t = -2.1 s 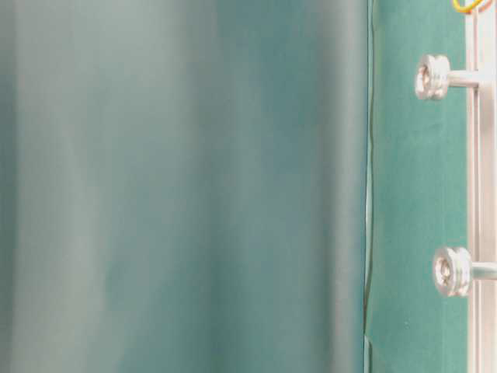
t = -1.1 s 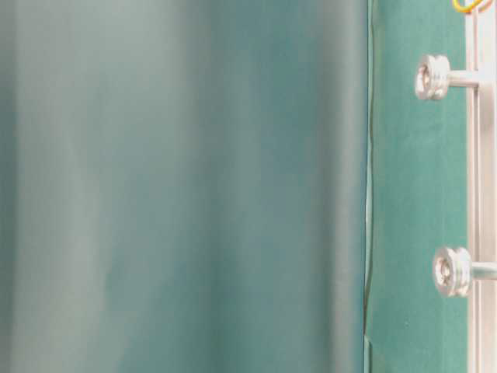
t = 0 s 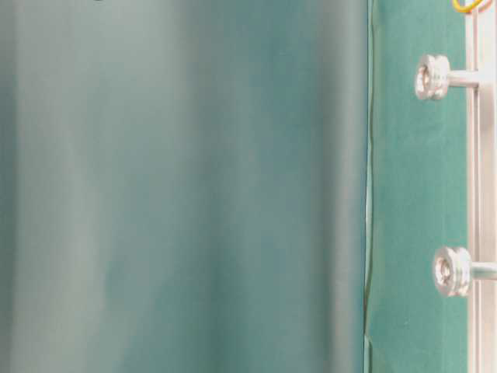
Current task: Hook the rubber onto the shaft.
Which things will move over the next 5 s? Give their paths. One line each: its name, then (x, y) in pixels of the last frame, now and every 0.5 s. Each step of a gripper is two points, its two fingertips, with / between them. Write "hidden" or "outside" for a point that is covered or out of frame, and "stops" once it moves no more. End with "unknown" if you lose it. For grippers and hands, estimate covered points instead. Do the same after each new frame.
orange rubber band: (468, 5) (468, 5) (468, 5) (468, 5) (468, 5) (467, 4) (466, 3) (454, 2) (397, 1) (384, 7) (371, 13)

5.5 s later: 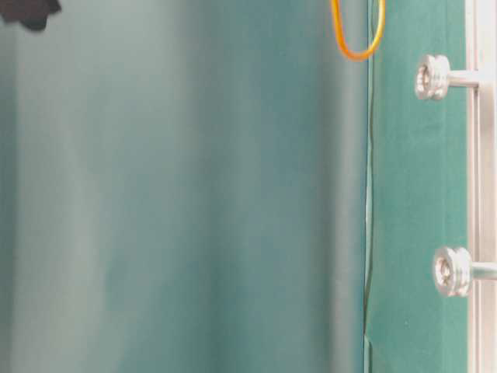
orange rubber band: (358, 19) (350, 52) (344, 72) (349, 73) (361, 73) (374, 73) (381, 74) (381, 75) (381, 76) (384, 76) (394, 79)
black robot gripper: outside outside (330, 24)/(327, 35) (336, 26)/(332, 37) (349, 26)/(345, 37) (362, 27)/(359, 38) (370, 28)/(366, 39) (370, 30)/(366, 41) (370, 31)/(367, 42) (373, 30)/(369, 40) (383, 29)/(379, 39)

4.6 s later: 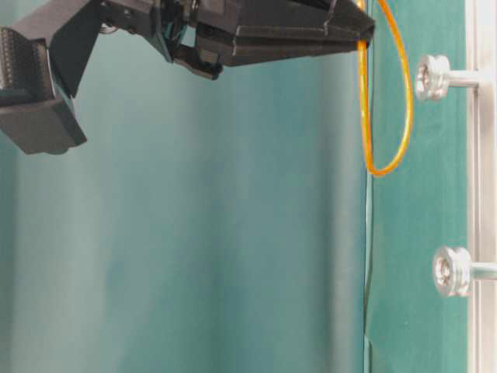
orange rubber band: (385, 76) (397, 79) (404, 73) (411, 62) (420, 55) (423, 55) (425, 56) (424, 103) (421, 130) (414, 138) (411, 135)
black robot gripper: (374, 29)/(370, 40) (385, 29)/(381, 39) (399, 22)/(394, 32) (412, 7)/(408, 17) (429, 4)/(425, 8) (435, 17)/(432, 17) (442, 30)/(438, 26) (433, 132)/(431, 125) (422, 214)/(424, 203) (402, 235)/(406, 225) (396, 233)/(400, 223)

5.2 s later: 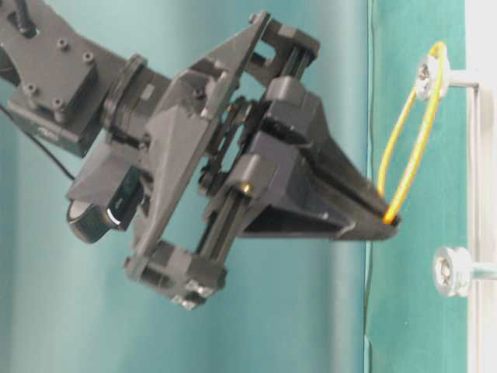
orange rubber band: (411, 134) (404, 147) (407, 160) (414, 170) (423, 177) (429, 179) (434, 180) (439, 185) (446, 186) (451, 188) (460, 191)
aluminium rail with pulley shafts: (475, 183) (475, 183) (475, 183) (475, 183) (475, 183) (475, 183) (475, 183) (475, 183) (475, 183) (476, 186) (479, 194)
black robot gripper: (394, 231)/(399, 221) (374, 254)/(377, 244) (386, 278)/(390, 267) (402, 295)/(406, 284) (422, 308)/(426, 297) (435, 312)/(439, 301) (447, 316)/(451, 304) (460, 324)/(464, 313) (474, 329)/(477, 317) (482, 327)/(484, 315) (495, 320)/(495, 309)

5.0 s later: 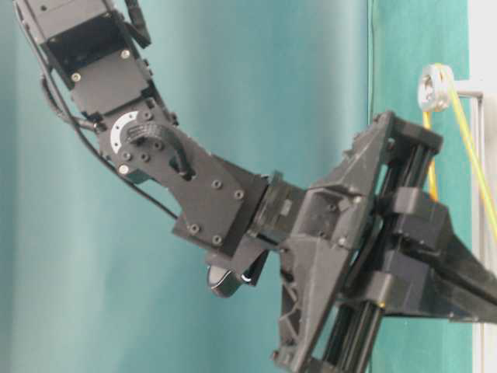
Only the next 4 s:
orange rubber band: (461, 191) (462, 189) (457, 188) (452, 188) stops
black robot gripper: (495, 320)/(495, 309) (495, 275)/(495, 263) (495, 233)/(495, 221) (485, 227)/(487, 215) (478, 247)/(481, 186) (451, 262)/(459, 171) (386, 251)/(403, 164) (306, 220)/(328, 142) (284, 205)/(303, 131)

